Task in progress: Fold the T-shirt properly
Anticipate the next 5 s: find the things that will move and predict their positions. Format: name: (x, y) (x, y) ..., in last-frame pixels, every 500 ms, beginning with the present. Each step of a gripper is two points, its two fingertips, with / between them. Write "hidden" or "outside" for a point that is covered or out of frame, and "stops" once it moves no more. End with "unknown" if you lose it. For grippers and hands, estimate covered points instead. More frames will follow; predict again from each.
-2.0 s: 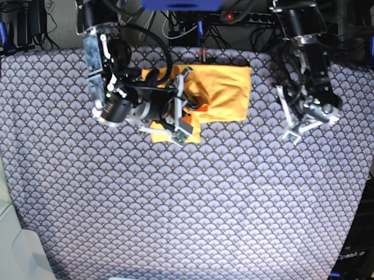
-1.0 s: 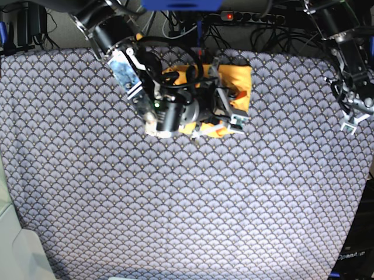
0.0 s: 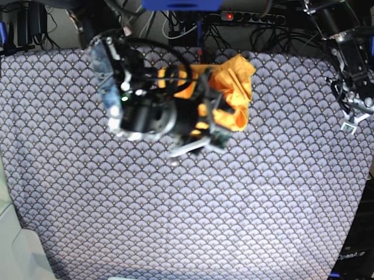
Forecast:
robot's left gripper: (357, 93)/(344, 87) (361, 91)/(347, 84) outside/(361, 85) outside/(361, 83) outside/(361, 84) outside/(361, 87) outside outside outside outside outside
robot's right gripper: (225, 114)/(217, 134) (178, 137)/(173, 144) (198, 105)/(195, 111) (225, 74)/(223, 82) (209, 86)/(206, 93) (206, 77)/(204, 83) (238, 100)/(236, 108) (248, 99)/(245, 105) (232, 113)/(229, 118) (197, 128)/(194, 134) (186, 91)/(182, 96)

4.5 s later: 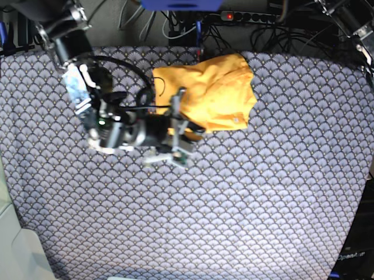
yellow T-shirt: (205, 94) (205, 94) (204, 94) (203, 94) (203, 94) (203, 94) (201, 96) (194, 101) (191, 104) stops
robot's left gripper: outside outside (369, 94)/(355, 88) (321, 96)/(321, 95) (274, 104)/(274, 104) (262, 96)/(262, 95) (246, 107)/(245, 107) (225, 119)/(225, 119) (224, 161)/(224, 161) (274, 117)/(274, 117) (256, 95)/(256, 94)
robot's right gripper: (197, 128)/(194, 134) (186, 91)/(182, 96) (169, 106)/(166, 113) (97, 125)/(92, 129) (103, 101)/(100, 103) (129, 86)/(128, 87) (144, 81)/(143, 82) (157, 75)/(156, 76) (165, 66)/(164, 67) (128, 92)/(128, 93) (127, 110)/(126, 111)

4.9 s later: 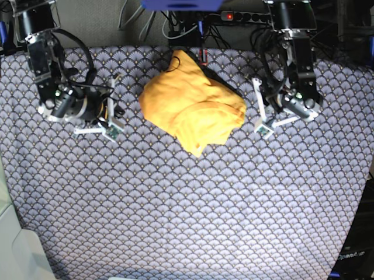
yellow T-shirt: (191, 104) (189, 106) (183, 108) (185, 109) (185, 109) (183, 111) (180, 114) (178, 115) stops
robot's left gripper: (261, 95)/(261, 95) (222, 98)/(221, 98) (216, 122)/(215, 122) (241, 137)/(241, 137) (229, 126)/(228, 126) (210, 133)/(210, 133) (209, 143)/(209, 143) (193, 141)/(192, 141) (259, 153)/(259, 153) (307, 109)/(307, 108) (314, 88)/(314, 88)
robot's right gripper: (123, 113)/(122, 114) (144, 99)/(143, 100) (149, 77)/(148, 78) (144, 72)/(144, 73) (126, 105)/(125, 106) (142, 97)/(141, 98) (148, 80)/(148, 81) (148, 73)/(147, 74) (122, 96)/(121, 98) (141, 111)/(140, 113) (183, 91)/(183, 92)

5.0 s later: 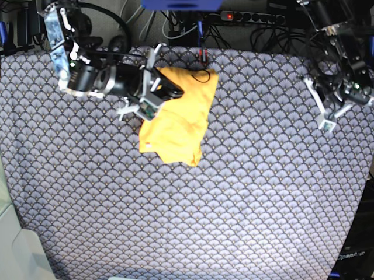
robot's left gripper: (314, 88)/(314, 88) (324, 79)/(324, 79) (324, 79)/(324, 79) (339, 76)/(339, 76) (345, 56)/(345, 56) (344, 53)/(344, 53) (339, 37)/(339, 37) (296, 24)/(296, 24) outside outside (228, 5)/(227, 5)
robot's right gripper: (183, 91)/(183, 92) (181, 87)/(181, 88) (175, 89)/(175, 90) (187, 94)/(186, 95) (212, 82)/(211, 83) (205, 76)/(204, 77) (184, 59)/(184, 61) (127, 35)/(127, 36) (86, 10)/(86, 11) outside (109, 6)/(108, 6)

